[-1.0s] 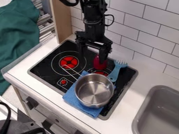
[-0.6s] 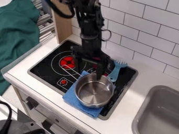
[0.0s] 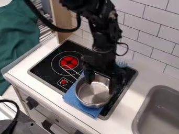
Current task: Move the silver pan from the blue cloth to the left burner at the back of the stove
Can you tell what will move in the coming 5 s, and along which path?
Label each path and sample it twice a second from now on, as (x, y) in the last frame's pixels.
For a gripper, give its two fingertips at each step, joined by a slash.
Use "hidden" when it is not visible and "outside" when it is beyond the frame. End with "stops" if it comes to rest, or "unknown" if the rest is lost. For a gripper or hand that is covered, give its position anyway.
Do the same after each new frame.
silver pan: (94, 90) (94, 90) (93, 90) (91, 88) (89, 84) (84, 71) (80, 65) (73, 57) (72, 54) (73, 52) (74, 50)
black robot gripper: (89, 84)/(111, 94) (96, 93)/(118, 103) (99, 97)/(117, 105) (102, 98)/(111, 103) (101, 93)/(106, 96) (96, 75)/(102, 78) (92, 65)/(98, 67) (86, 58)/(91, 59) (83, 53)/(90, 54) (81, 49)/(91, 50) (79, 45)/(92, 46)

